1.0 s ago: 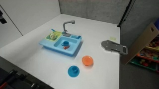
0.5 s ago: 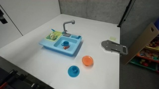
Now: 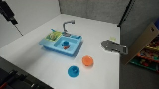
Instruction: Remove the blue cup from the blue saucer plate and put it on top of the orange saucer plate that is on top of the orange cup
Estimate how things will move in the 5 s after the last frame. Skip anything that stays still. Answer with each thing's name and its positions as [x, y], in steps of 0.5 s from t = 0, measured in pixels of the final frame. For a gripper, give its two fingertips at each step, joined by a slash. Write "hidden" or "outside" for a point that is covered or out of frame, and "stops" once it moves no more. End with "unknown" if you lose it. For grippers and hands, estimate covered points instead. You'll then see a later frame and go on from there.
small blue cup: [75, 70] [75, 70] [75, 70] [75, 70] [75, 70] [75, 70] [75, 70] [75, 70] [75, 70] [75, 70] [76, 67]
gripper: [15, 25]/[10, 22] [30, 30]/[26, 26] [42, 38]/[40, 32] [52, 48]/[50, 40] [55, 53]/[53, 45] [60, 53]/[58, 45] [68, 59]/[65, 50] [72, 67]/[67, 58] [76, 71]/[71, 62] [77, 72]/[72, 64] [76, 71]/[73, 67]

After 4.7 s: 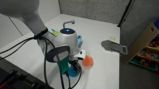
small blue cup: [75, 70] [77, 65] [80, 61] [82, 57] [86, 56] [87, 57] [88, 59] stops
gripper: [77, 72]/[72, 66] [77, 69]/[74, 66] [79, 63]/[77, 60] [84, 58]/[81, 54] [87, 57]/[85, 54] [89, 59]/[87, 56] [89, 60]/[87, 57] [90, 61]/[87, 56] [91, 60]/[87, 52] [87, 57]/[81, 49] [73, 52]/[66, 44]

